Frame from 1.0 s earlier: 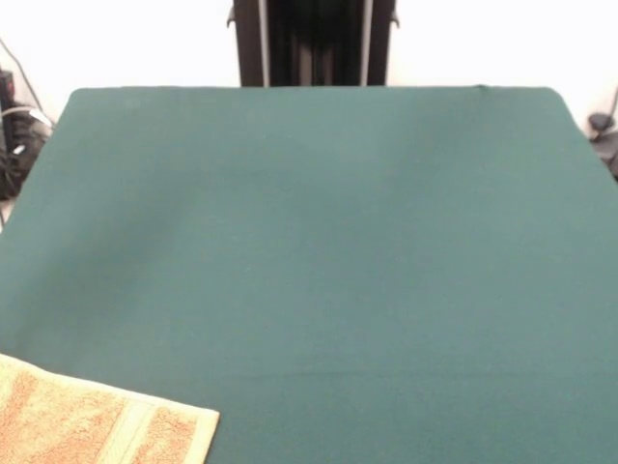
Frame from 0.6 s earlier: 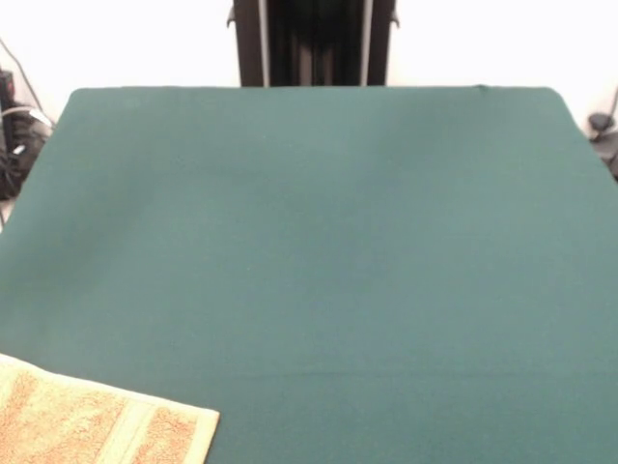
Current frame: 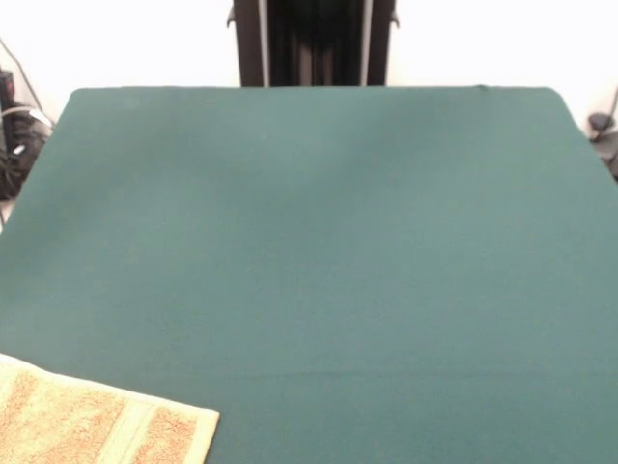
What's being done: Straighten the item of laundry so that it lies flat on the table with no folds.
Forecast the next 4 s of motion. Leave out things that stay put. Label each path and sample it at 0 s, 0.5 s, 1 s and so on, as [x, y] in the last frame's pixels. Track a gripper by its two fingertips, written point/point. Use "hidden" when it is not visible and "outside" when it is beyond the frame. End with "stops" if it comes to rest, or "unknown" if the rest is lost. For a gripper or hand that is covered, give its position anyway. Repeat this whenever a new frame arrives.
orange towel: [93, 424] [93, 424] [92, 425] [87, 431] [39, 440] hidden hidden hidden hidden
gripper: outside outside outside outside outside outside outside [108, 400]/[85, 374] outside

